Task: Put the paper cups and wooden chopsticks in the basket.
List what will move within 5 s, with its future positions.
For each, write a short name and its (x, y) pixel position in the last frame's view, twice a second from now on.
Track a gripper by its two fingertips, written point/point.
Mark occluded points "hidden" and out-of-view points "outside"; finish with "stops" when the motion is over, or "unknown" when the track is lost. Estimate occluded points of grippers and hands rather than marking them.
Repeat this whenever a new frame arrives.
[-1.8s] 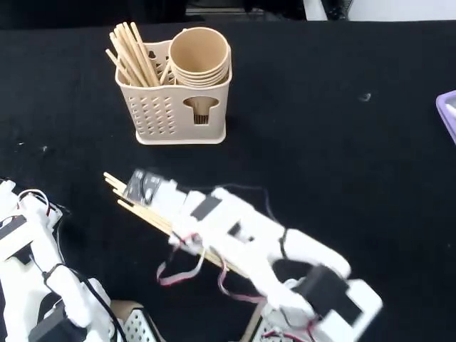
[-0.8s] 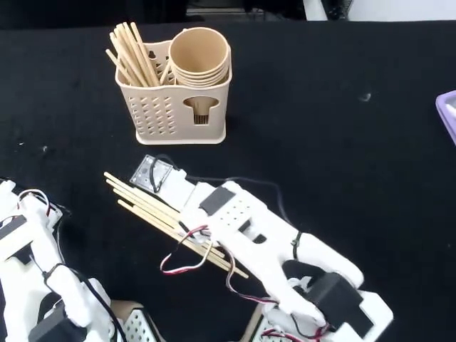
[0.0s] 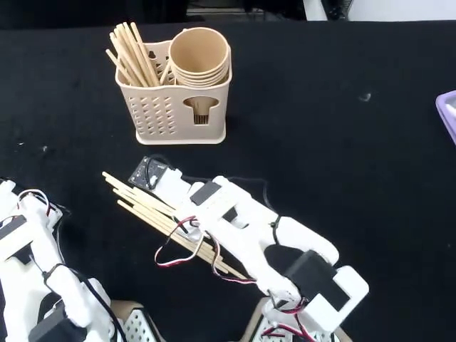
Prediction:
wooden chopstick: (157, 207) (157, 194) (158, 193) (163, 202) (166, 207) (166, 207) (166, 207) (166, 207) (165, 205) (162, 197) (146, 159)
wooden chopstick: (176, 222) (182, 214) (185, 214) (183, 220) (180, 218) (178, 212) (183, 212) (181, 211) (180, 213) (184, 207) (168, 176)
wooden chopstick: (189, 222) (189, 213) (191, 214) (194, 221) (198, 221) (199, 220) (199, 221) (197, 220) (197, 222) (196, 217) (181, 187)
right gripper: (183, 224)/(188, 217) (186, 216)/(190, 209) (187, 216)/(191, 210) (185, 223)/(191, 214) (183, 223)/(194, 207) (183, 222)/(194, 206) (184, 222)/(194, 206) (185, 222)/(194, 209) (185, 220)/(190, 212) (184, 212)/(188, 206) (167, 178)/(172, 173)

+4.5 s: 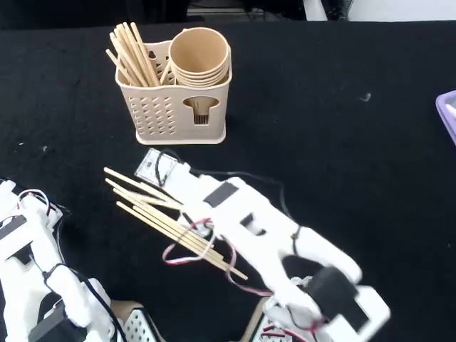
wooden chopstick: (162, 197) (146, 159) (130, 121) (114, 83) (113, 79) (120, 62) (133, 43) (135, 37) (139, 43) (145, 64) (147, 74)
wooden chopstick: (184, 207) (168, 176) (152, 145) (135, 114) (131, 108) (130, 82) (135, 51) (134, 40) (138, 45) (137, 72) (135, 85)
wooden chopstick: (196, 217) (181, 187) (167, 157) (152, 126) (151, 122) (158, 107) (171, 96) (213, 205) (229, 248) stops
right gripper: (184, 212)/(188, 206) (167, 178)/(172, 173) (150, 144)/(156, 139) (133, 110)/(140, 106) (130, 107)/(137, 102) (123, 77)/(132, 71) (110, 28)/(120, 21) (112, 9)/(121, 6) (123, 22)/(131, 19) (135, 40)/(147, 30) (162, 105)/(182, 90)

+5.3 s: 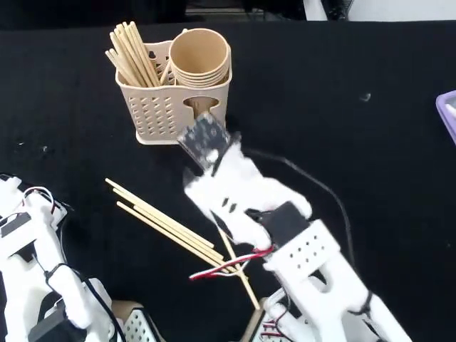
wooden chopstick: (229, 248) (230, 247) (218, 216) (197, 165) (150, 70) (142, 21) (140, 41) (148, 73) stops
left gripper: (43, 243)/(49, 240) (43, 243)/(49, 240) (43, 243)/(49, 240) (43, 243)/(49, 240) (43, 243)/(49, 240) (44, 242)/(50, 239) (44, 242)/(50, 239) (44, 242)/(50, 239) (70, 221)/(82, 209) (93, 209)/(111, 191) (111, 213)/(133, 192)
right gripper: (186, 168)/(211, 151) (215, 229)/(228, 219) (201, 199)/(210, 193) (176, 148)/(185, 143) (125, 45)/(137, 38) (120, 0)/(129, 0) (123, 12)/(133, 8) (134, 19)/(158, 9) (212, 119)/(226, 113) (260, 180)/(268, 178) (262, 186)/(269, 183)

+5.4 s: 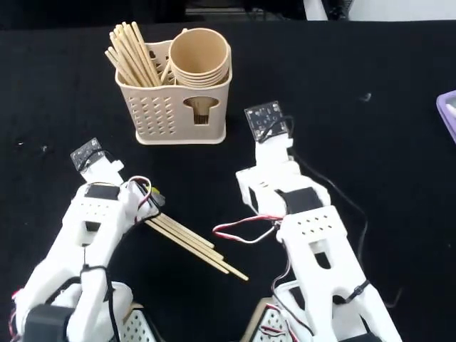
wooden chopstick: (160, 213) (160, 214) (154, 228) (129, 222) (94, 197) (62, 168) (40, 127) (48, 39) (79, 20) (113, 34) (134, 87)
wooden chopstick: (168, 224) (168, 225) (163, 237) (140, 230) (106, 206) (75, 180) (53, 144) (56, 50) (85, 29) (117, 42) (135, 89)
wooden chopstick: (172, 237) (172, 238) (169, 245) (166, 250) stops
wooden chopstick: (191, 243) (190, 244) (186, 250) (182, 254) (180, 257) stops
left gripper: (125, 216)/(150, 192) (132, 215)/(146, 201) (136, 213)/(144, 206) (116, 203)/(122, 198) (81, 187)/(86, 182) (47, 161)/(52, 156) (23, 115)/(29, 111) (44, 36)/(55, 32) (67, 6)/(79, 2) (95, 12)/(106, 9) (108, 40)/(130, 34)

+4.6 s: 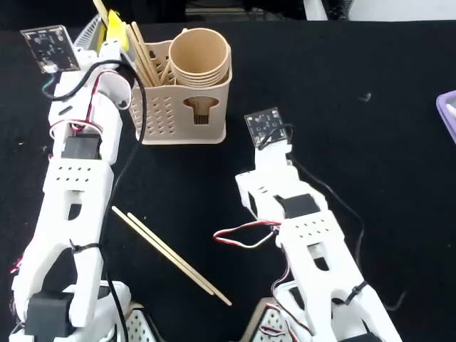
wooden chopstick: (120, 37) (134, 88) stops
wooden chopstick: (123, 44) (135, 89) stops
wooden chopstick: (162, 250) (162, 250) (162, 250) (162, 250) (162, 250) (162, 250) (162, 250) (157, 247) (147, 241) (138, 236) (120, 225)
wooden chopstick: (180, 259) (180, 259) (180, 259) (180, 258) (180, 256) (180, 255) (180, 255) (173, 252) (161, 248) (150, 244) (130, 234)
left gripper: (100, 13)/(112, 10) (106, 56)/(129, 50) (96, 139)/(123, 128) (116, 222)/(137, 205) (125, 229)/(142, 213) (129, 230)/(146, 214) (132, 234)/(149, 215) (129, 229)/(142, 213) (123, 221)/(132, 211) (117, 214)/(123, 209) (100, 202)/(105, 198)

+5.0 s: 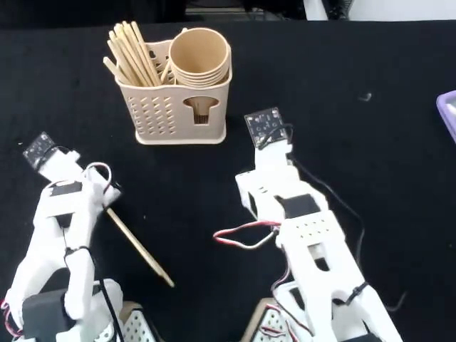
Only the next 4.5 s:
wooden chopstick: (120, 225) (127, 238) (122, 232) (106, 199) (84, 134) (57, 58) (60, 11) (108, 21) (134, 43) (140, 65)
wooden chopstick: (130, 234) (136, 249) (131, 242) (109, 205) (89, 142) (63, 66) (67, 18) (113, 27) (138, 48) (143, 66)
left gripper: (100, 202)/(105, 198) (109, 214)/(115, 209) (105, 207)/(111, 202) (85, 166)/(91, 162) (62, 103)/(68, 100) (36, 39)/(43, 38) (38, 0)/(47, 0) (87, 0)/(97, 0) (116, 0)/(133, 0) (111, 0)/(137, 0)

